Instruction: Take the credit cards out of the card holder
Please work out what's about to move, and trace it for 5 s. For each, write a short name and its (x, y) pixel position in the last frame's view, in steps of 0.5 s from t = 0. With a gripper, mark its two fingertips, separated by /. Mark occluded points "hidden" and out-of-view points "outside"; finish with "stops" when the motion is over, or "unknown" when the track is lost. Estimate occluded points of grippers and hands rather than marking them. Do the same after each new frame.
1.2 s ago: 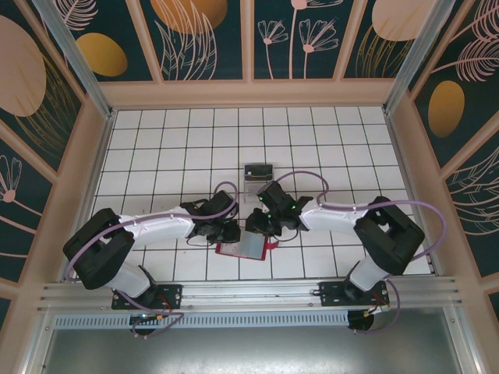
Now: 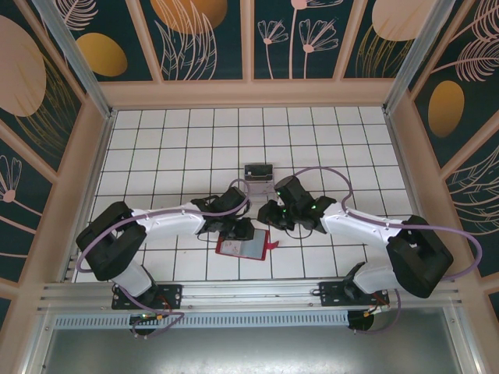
pale pink credit card: (232, 241) (232, 240) (233, 240) (234, 241) (235, 241) (235, 241) (235, 241) (236, 242) (237, 242) (241, 240) (249, 237)
robot's left gripper: (248, 236)/(252, 236) (227, 231)/(231, 231) (223, 237)/(227, 236) (224, 237)/(228, 237) stops
robot's right gripper: (260, 218)/(265, 220) (245, 229)/(251, 231) (239, 236)/(244, 237) (240, 236)/(245, 238) (241, 237)/(246, 239) (240, 238)/(244, 240) (239, 238)/(243, 240) (242, 238)/(243, 239) (244, 237)/(244, 238) (246, 237)/(246, 237) (255, 235)/(256, 235)

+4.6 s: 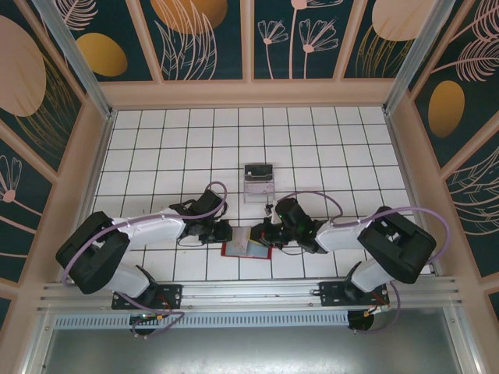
pale pink credit card: (242, 240) (251, 237) (256, 220) (260, 210) hidden hidden hidden (260, 189) stops
robot's left gripper: (227, 238)/(230, 238) (226, 238)/(230, 238) (223, 235)/(227, 235) (221, 234)/(226, 234) (221, 234)/(226, 234) (220, 236)/(224, 235) (220, 235)/(224, 235) (220, 235)/(224, 235) (218, 235)/(223, 234) (210, 216)/(224, 216) (182, 190)/(209, 190)
robot's right gripper: (249, 237)/(249, 237) (257, 234)/(257, 234) (257, 214)/(257, 214) (261, 201)/(261, 201) (265, 184)/(265, 183) (264, 186)/(264, 186) (258, 182)/(258, 181) (259, 186)/(259, 185) (260, 183)/(260, 178) (267, 175)/(274, 157) (290, 180)/(313, 165)

